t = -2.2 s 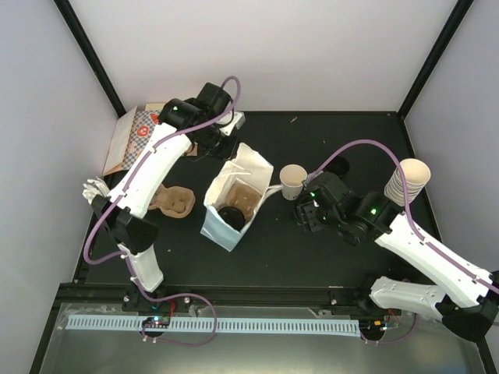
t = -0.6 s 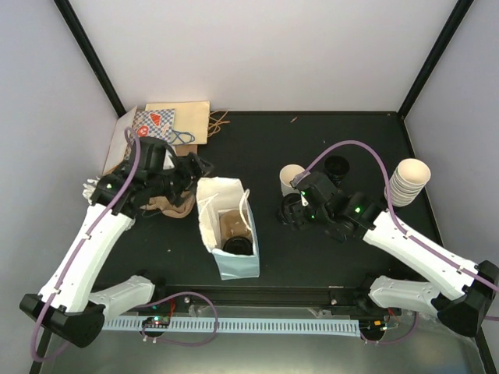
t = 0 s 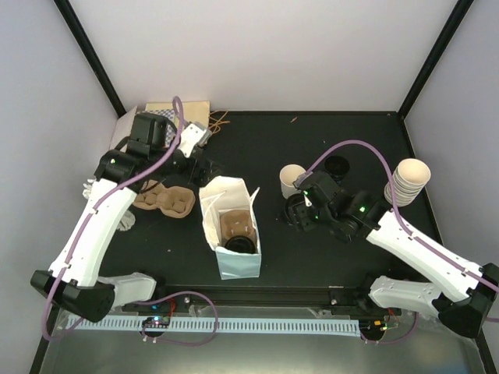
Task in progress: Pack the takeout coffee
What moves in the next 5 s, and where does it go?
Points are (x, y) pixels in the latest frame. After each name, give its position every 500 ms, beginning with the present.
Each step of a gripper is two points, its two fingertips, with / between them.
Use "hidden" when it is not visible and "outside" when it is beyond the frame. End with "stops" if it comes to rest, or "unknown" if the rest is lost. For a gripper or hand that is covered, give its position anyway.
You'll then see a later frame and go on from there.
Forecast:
light blue paper bag: (231, 229) (230, 230) (230, 230) (235, 224) (243, 214) (247, 206) (243, 204) (240, 207) (239, 211) stops
brown pulp cup carrier: (238, 232) (238, 232) (238, 232) (240, 226) (243, 216) (244, 209) (241, 203) stops
black lidded coffee cup: (239, 245) (239, 245) (239, 245) (245, 239) (253, 228) (258, 219) stops
black lidded coffee cup with white print: (296, 209) (302, 210) (307, 207) (309, 199) (310, 189) (300, 193) (280, 210) (268, 217) (264, 216) (256, 218) (252, 217)
robot's left gripper: (201, 152)/(222, 170) (223, 161)/(227, 181) (230, 175)/(230, 185) (222, 183)/(222, 184) (224, 179)/(225, 179) (222, 175)/(222, 175) (220, 175)/(220, 176) (218, 180)/(219, 180) (215, 185)/(215, 185) (214, 190)/(214, 190) (214, 193)/(214, 194)
robot's right gripper: (291, 214)/(310, 205) (296, 216)/(315, 207) (300, 213)/(320, 204) (305, 206)/(327, 197) (309, 196)/(330, 184) (309, 201)/(327, 184) (288, 219)/(300, 198) (273, 230)/(287, 209) (267, 227)/(283, 206) (258, 229)/(273, 207) (254, 227)/(269, 205)

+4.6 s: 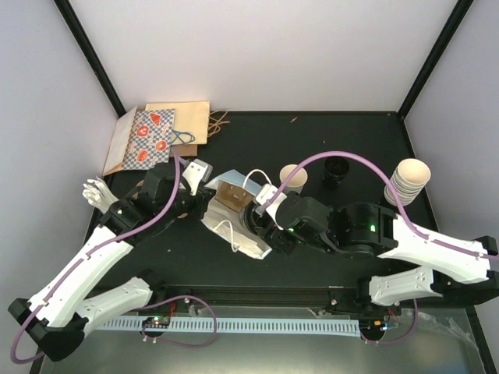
light blue paper bag: (238, 214) (238, 213) (238, 215) (238, 218) (238, 224) (239, 229) (238, 231) (238, 232) (240, 237) stops
brown pulp cup carrier: (243, 203) (242, 204) (242, 206) (243, 214) (245, 218) (247, 222) (246, 224) (246, 224) (249, 227) stops
black lidded coffee cup: (256, 217) (255, 218) (255, 219) (256, 225) (258, 230) (260, 233) (259, 235) (259, 236) (260, 239) stops
black lidded coffee cup with white print: (255, 217) (250, 217) (246, 217) (243, 221) (240, 223) (237, 224) (235, 224) stops
robot's left gripper: (214, 191)/(214, 191) (214, 194)/(214, 195) (213, 197)/(213, 197) (214, 199)/(214, 199) (213, 206)/(214, 206) (214, 210)/(215, 210) (213, 213)/(213, 213) (213, 214)/(213, 214) (213, 216)/(214, 216) stops
robot's right gripper: (257, 228)/(272, 206) (252, 227)/(267, 205) (247, 226)/(262, 204) (244, 232)/(256, 208) (240, 239)/(251, 216) (237, 242)/(247, 219) (235, 240)/(245, 218) (232, 238)/(242, 216) (228, 240)/(238, 219) (230, 239)/(239, 219) (234, 240)/(244, 220)

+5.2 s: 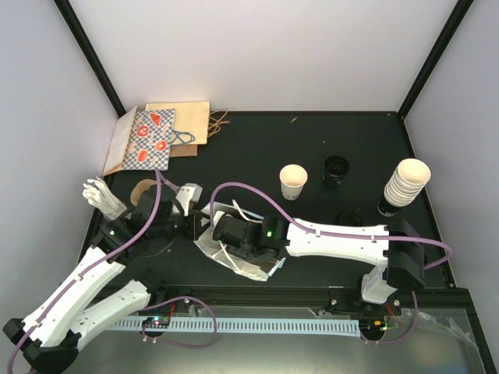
light blue paper bag: (240, 240) (241, 242) (242, 247) (246, 252) (253, 257) (253, 258) (253, 258) (253, 258) (253, 261) stops
brown pulp cup carrier: (249, 230) (250, 231) (252, 233) (256, 236) (260, 237) (260, 238) (260, 238) (260, 238) (260, 240) stops
black lidded coffee cup: (261, 242) (262, 243) (264, 246) (268, 248) (273, 251) (274, 251) (274, 251) (274, 251) stops
black lidded coffee cup with white print: (234, 227) (235, 229) (236, 233) (239, 239) (242, 246) (242, 246) (242, 246) (242, 247) (242, 249) stops
robot's left gripper: (212, 220)/(213, 220) (204, 222)/(214, 223) (177, 204)/(204, 207) (185, 199)/(213, 198) (213, 195)/(236, 195) (225, 193)/(241, 194) (234, 204)/(244, 203) (238, 208)/(246, 207) (236, 213)/(242, 212) stops
robot's right gripper: (234, 241)/(244, 221) (236, 243)/(245, 223) (237, 246)/(245, 225) (238, 260)/(244, 238) stops

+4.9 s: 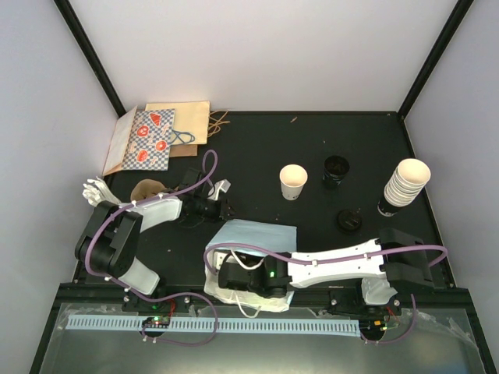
light blue paper bag: (252, 263) (249, 264) (243, 258) (245, 252) (246, 250) (249, 249) stops
black lidded coffee cup with white print: (240, 251) (238, 250) (235, 245) (235, 242) (236, 240) (238, 238) (239, 236) stops
robot's left gripper: (235, 217)/(240, 216) (237, 218)/(242, 217) (236, 219)/(240, 219) (236, 219)/(240, 219) (235, 221)/(240, 220) (235, 222)/(239, 221) (231, 220)/(237, 219) (214, 203)/(223, 202) (208, 222)/(217, 221) (213, 226)/(221, 225) (213, 226)/(222, 225)
robot's right gripper: (241, 261)/(244, 240) (239, 261)/(241, 240) (236, 260)/(240, 238) (236, 258)/(241, 236) (237, 255)/(243, 234) (237, 255)/(242, 235) (236, 255)/(243, 235) (238, 250)/(248, 232) stops

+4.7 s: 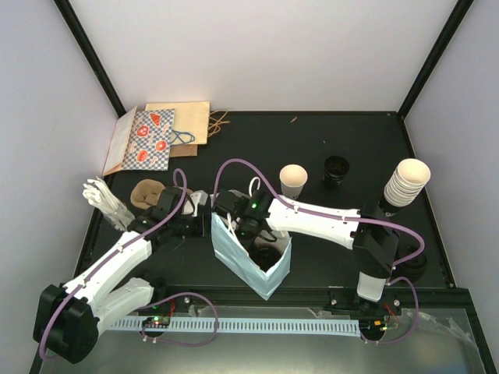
light blue paper bag: (251, 246) (251, 247) (251, 248) (253, 246) (253, 245) (254, 240) (255, 234) (256, 231) (257, 231) (259, 231) (262, 230)
brown pulp cup carrier: (253, 246) (253, 247) (253, 247) (253, 246) (254, 245) (256, 241) (259, 236) (261, 233) stops
black lidded coffee cup: (266, 258) (266, 259) (265, 261) (267, 259) (268, 258) (270, 252) (273, 244) (275, 240) stops
black lidded coffee cup with white print: (240, 232) (239, 234) (238, 236) (241, 234) (241, 233) (242, 230) (244, 227) (246, 225) stops
robot's left gripper: (213, 226)/(222, 225) (213, 227)/(221, 226) (213, 227)/(221, 226) (213, 226)/(221, 226) (212, 221)/(220, 220) (210, 221)/(219, 221) (207, 217)/(220, 216) (200, 199)/(213, 200) (205, 205)/(213, 207) (213, 211)/(220, 213) (213, 208)/(216, 209)
robot's right gripper: (235, 249)/(246, 233) (235, 250)/(248, 233) (234, 251)/(247, 235) (235, 250)/(248, 234) (237, 249)/(250, 233) (240, 247)/(260, 223) (240, 243)/(261, 218) (240, 243)/(260, 217) (239, 240)/(259, 214) (237, 238)/(258, 212) (237, 220)/(261, 194)

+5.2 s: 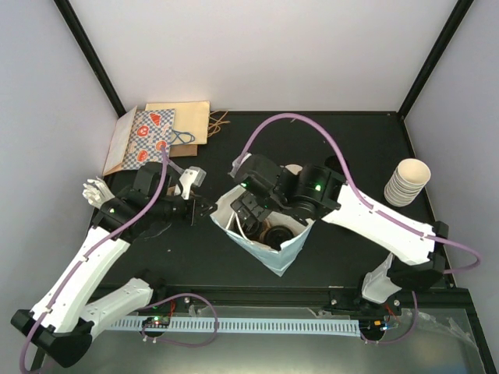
light blue paper bag: (264, 230) (267, 227) (267, 226) (267, 226) (260, 222) (249, 206) (245, 198) (243, 194) stops
brown pulp cup carrier: (264, 231) (265, 231) (265, 231) (265, 231) (261, 226) (252, 215) (248, 207) (246, 202) stops
black lidded coffee cup: (278, 238) (281, 237) (281, 237) (281, 237) (276, 233) (266, 215) (262, 206) (261, 202) stops
black lidded coffee cup with white print: (249, 225) (251, 222) (251, 222) (251, 222) (247, 218) (238, 206) (233, 199) (230, 195) stops
robot's left gripper: (213, 206)/(216, 207) (207, 201)/(222, 205) (208, 194)/(226, 200) (221, 189)/(238, 197) (228, 190)/(228, 190) (210, 177)/(210, 177) (202, 167)/(203, 167) (194, 161)/(213, 165) (136, 164)/(170, 164) (118, 193)/(148, 183) (98, 203)/(114, 192)
robot's right gripper: (239, 204)/(266, 178) (266, 173)/(300, 150) (280, 183)/(311, 159) (287, 189)/(317, 167) (294, 193)/(324, 174) (293, 186)/(328, 174) (303, 185)/(338, 177) (303, 186)/(338, 179) (308, 196)/(341, 188) (301, 215)/(331, 207) (298, 222)/(326, 214)

